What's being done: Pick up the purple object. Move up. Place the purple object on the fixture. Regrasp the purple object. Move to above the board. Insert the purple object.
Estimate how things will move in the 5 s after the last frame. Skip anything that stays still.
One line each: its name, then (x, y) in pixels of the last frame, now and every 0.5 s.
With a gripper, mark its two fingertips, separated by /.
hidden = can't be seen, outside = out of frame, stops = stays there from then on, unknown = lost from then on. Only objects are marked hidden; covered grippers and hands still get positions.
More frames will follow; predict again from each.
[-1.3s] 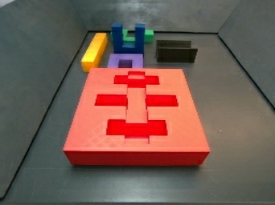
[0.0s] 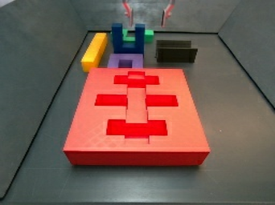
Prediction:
gripper: (162, 25)/(132, 24) (160, 44)/(130, 43) (157, 57)/(126, 55) (157, 66)/(126, 63) (156, 65)/(126, 62) (154, 71)/(125, 68) (152, 74)/(123, 71) (152, 75)/(123, 72) (152, 75)/(123, 72) (144, 73)/(131, 72) (146, 71)/(133, 70)

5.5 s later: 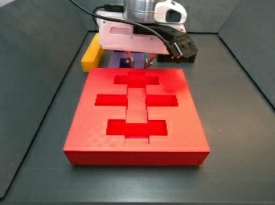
purple U-shaped block: (126, 63) (124, 58) (125, 49) (132, 37) (147, 27) (165, 19) (175, 14) (180, 10) (180, 14) (180, 22) (180, 30)
gripper: (145, 72)/(132, 72) (143, 70)/(130, 69) (144, 56)/(130, 55) (154, 38)/(138, 38) (170, 21)/(153, 22) (191, 10)/(173, 12) (202, 7)/(184, 7) (203, 5)/(188, 5) (202, 5)/(188, 4) (202, 13)/(188, 13) (202, 25)/(189, 24)

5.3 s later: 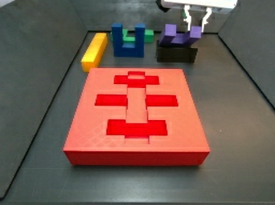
purple U-shaped block: (180, 36) (180, 40) (181, 40) (180, 43) stops
gripper: (201, 32)/(188, 31) (201, 35)/(188, 35) (202, 33)/(189, 32) (206, 36)/(183, 35) (212, 17)/(184, 16) (213, 16)/(186, 13) (211, 16)/(185, 11) (210, 15)/(185, 9) (211, 13)/(186, 8) (211, 15)/(186, 10) (213, 21)/(187, 17)

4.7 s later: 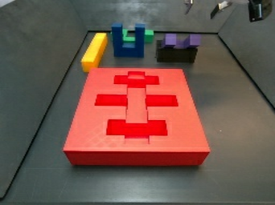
purple U-shaped block: (180, 44) (180, 44) (180, 44) (180, 44) (180, 44) (181, 44) (184, 43) (184, 43) (187, 39) (191, 30) hidden
gripper: (212, 16)/(186, 11) (212, 25)/(185, 23) (209, 30)/(181, 30) (210, 34)/(182, 35) (210, 37)/(181, 37) (210, 41)/(182, 42) (202, 41)/(190, 41) (203, 41)/(191, 41) (205, 41)/(193, 41) (208, 34)/(195, 34) outside

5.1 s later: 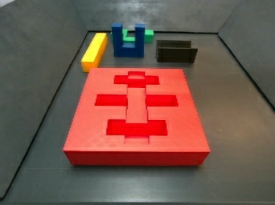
purple U-shaped block: hidden hidden hidden hidden hidden hidden (136, 6) (153, 30) (154, 65) (154, 94) (145, 96)
gripper: outside outside outside outside outside outside outside (197, 3)/(167, 4) (194, 56)/(165, 58) (194, 78)/(165, 81) (183, 80)/(157, 83)

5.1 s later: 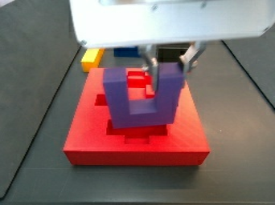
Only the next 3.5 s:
purple U-shaped block: (143, 96) (132, 104) (135, 103) (140, 103) (145, 103) (144, 104) (139, 105) (136, 107)
gripper: (179, 83)/(154, 85) (169, 92)/(143, 94) (172, 93)/(146, 93) (180, 92)/(154, 93) (182, 91)/(156, 92) (181, 91)/(155, 93) (175, 94)/(150, 95) (171, 97)/(146, 98)

